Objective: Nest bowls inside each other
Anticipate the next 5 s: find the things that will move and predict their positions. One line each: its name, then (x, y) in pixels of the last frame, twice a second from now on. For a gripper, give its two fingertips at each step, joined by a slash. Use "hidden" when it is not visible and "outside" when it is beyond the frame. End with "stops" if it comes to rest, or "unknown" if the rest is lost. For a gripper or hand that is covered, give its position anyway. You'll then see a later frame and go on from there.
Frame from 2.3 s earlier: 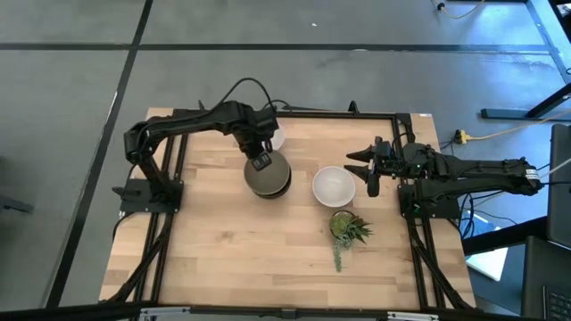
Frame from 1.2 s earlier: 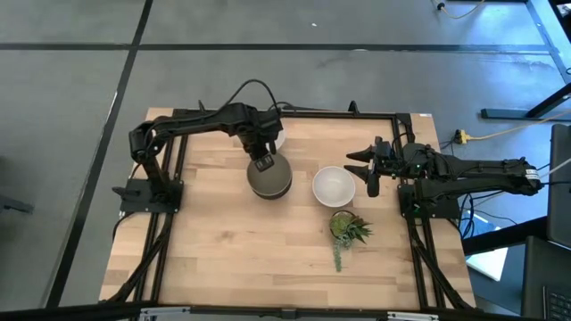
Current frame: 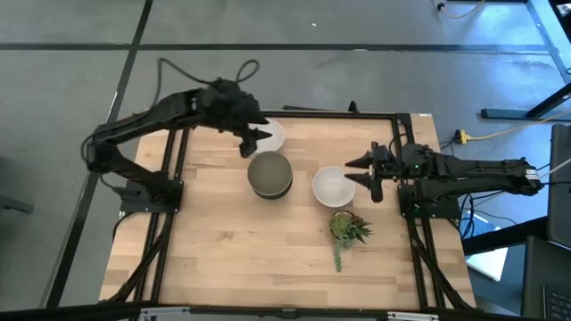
white bowl: (334, 186) (334, 186) (334, 186) (334, 186) (334, 186) (334, 186) (334, 186) (333, 187) (332, 190) (328, 190) (311, 171)
robot's left gripper: (268, 123)/(271, 135) (270, 129)/(272, 141) (261, 144)/(262, 155) (241, 149)/(243, 160) stops
robot's right gripper: (345, 175)/(345, 165) (348, 187)/(345, 177) (345, 178)/(344, 168) (341, 177)/(343, 168) (349, 172)/(357, 166) (348, 182)/(356, 176) (348, 185)/(356, 179) (346, 187)/(353, 181) (348, 184)/(348, 184) (343, 179)/(343, 179) (325, 154)/(325, 154)

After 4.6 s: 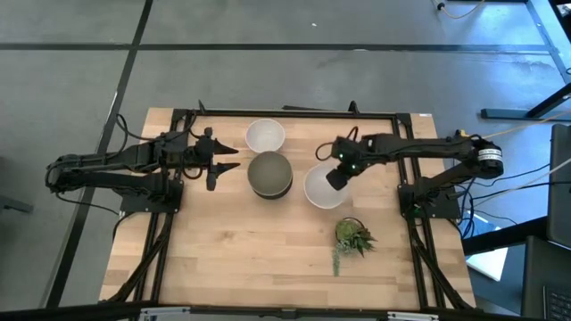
white bowl: (326, 186) (307, 169) (289, 166) (282, 170) (274, 174) stops
robot's right gripper: (340, 175)/(340, 175) (319, 149)/(319, 149) (289, 147)/(289, 147) (281, 153)/(281, 153) (281, 156)/(281, 155) (275, 156)/(276, 153) (274, 146)/(278, 137) (297, 123)/(303, 113) (318, 137)/(324, 128) (329, 154)/(333, 146) (330, 153)/(333, 145)

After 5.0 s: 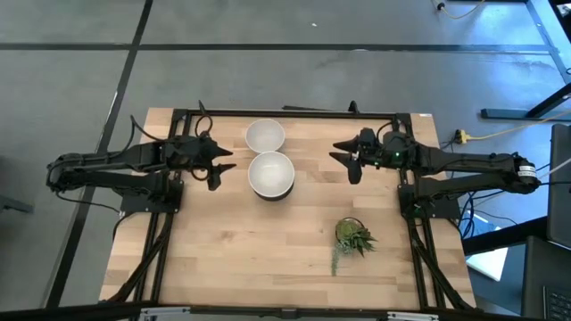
white bowl: (265, 136) (265, 136) (265, 136) (265, 136) (265, 136) (265, 136) (265, 136) (259, 129) (254, 122) (253, 102) (259, 107)
robot's left gripper: (233, 154)/(236, 164) (230, 140)/(233, 150) (239, 140)/(239, 151) (247, 136)/(245, 146) (250, 140)/(246, 150) (253, 142)/(249, 151) (253, 144)/(250, 151) (250, 144)/(250, 145) (247, 142)/(247, 142) (249, 119)/(249, 119) (260, 126)/(260, 126)

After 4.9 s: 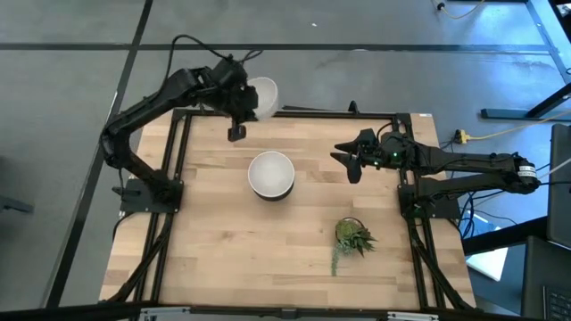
white bowl: (257, 99) (268, 142) (273, 165) (272, 164) stops
robot's left gripper: (256, 120)/(256, 120) (265, 166)/(265, 166) (269, 188)/(269, 188) (270, 185)/(270, 185) (267, 185)/(267, 187) (265, 183)/(265, 189) (272, 177)/(271, 189) (276, 147)/(276, 161) (242, 136)/(244, 150) (228, 145)/(231, 158) (224, 153)/(226, 165)
robot's right gripper: (331, 154)/(334, 147) (331, 158)/(334, 151) (331, 162)/(333, 155) (332, 166)/(334, 158) (332, 166)/(334, 158) (332, 166)/(334, 158) (332, 166)/(334, 158) (333, 164)/(335, 156) (352, 152)/(355, 143) (359, 152)/(363, 143) (360, 157)/(363, 149)

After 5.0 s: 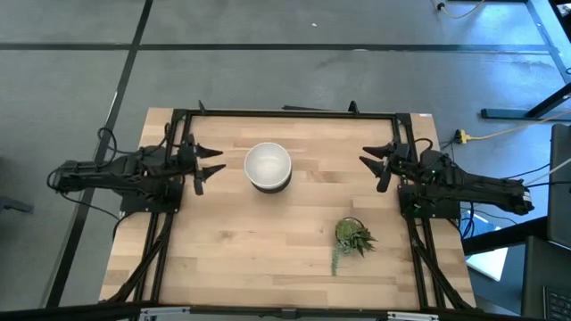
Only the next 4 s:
robot's left gripper: (224, 153)/(226, 165) (222, 154)/(225, 165) (216, 143)/(222, 153) stops
robot's right gripper: (360, 157)/(363, 149) (360, 157)/(363, 149) (364, 146)/(370, 139) (372, 136)/(379, 130) (363, 148)/(369, 140) stops

